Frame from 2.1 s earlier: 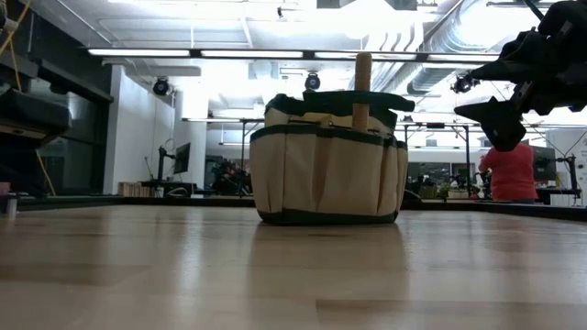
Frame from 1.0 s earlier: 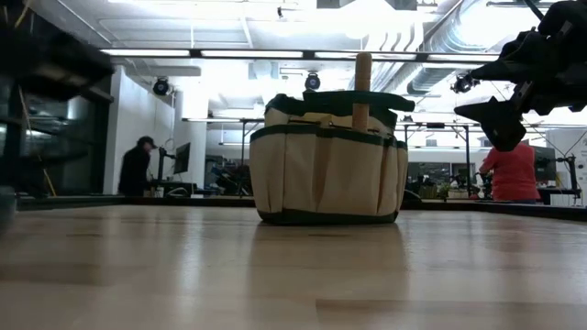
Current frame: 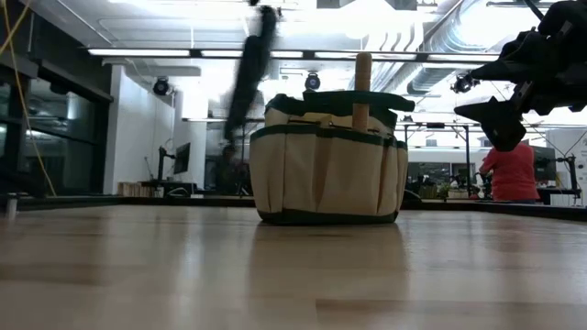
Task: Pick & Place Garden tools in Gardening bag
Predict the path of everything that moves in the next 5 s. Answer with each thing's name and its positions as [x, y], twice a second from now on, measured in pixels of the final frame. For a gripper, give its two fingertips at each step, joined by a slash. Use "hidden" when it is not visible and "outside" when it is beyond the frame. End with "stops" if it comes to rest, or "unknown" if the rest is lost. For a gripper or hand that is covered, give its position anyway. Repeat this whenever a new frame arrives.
dark green pruning shears: [248, 81] [244, 16] [288, 26] [281, 44] [272, 53] [261, 47] [250, 54] [258, 68] [265, 75] [263, 73] [263, 69]
robot's left gripper: outside outside outside outside outside outside outside outside [286, 1]/[286, 1] outside outside

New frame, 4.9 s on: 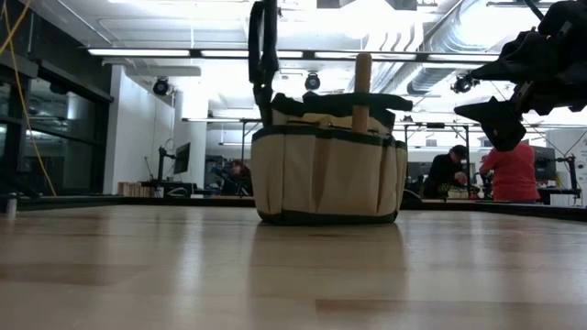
dark green pruning shears: [263, 66] [260, 82] [260, 93] [267, 101] [265, 112] [264, 132] [263, 137] stops
robot's left gripper: outside [282, 9]/[282, 9] [281, 21]/[281, 21] [297, 27]/[297, 27] [295, 41]/[295, 41] [292, 40]/[293, 39] [296, 15]/[304, 6] outside outside [123, 8]/outside [119, 35]/[104, 15]

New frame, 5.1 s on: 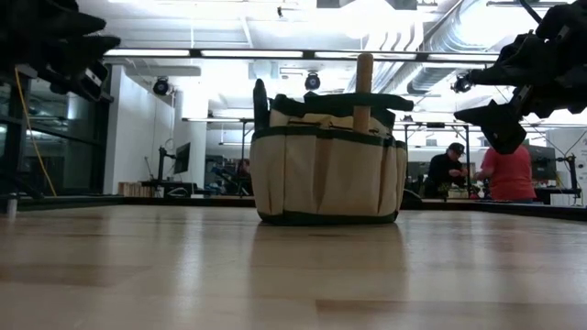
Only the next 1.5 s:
robot's left gripper: [119, 35]/[106, 20] [107, 38]/[107, 38] [100, 40]/[100, 40] [100, 41]/[100, 41]

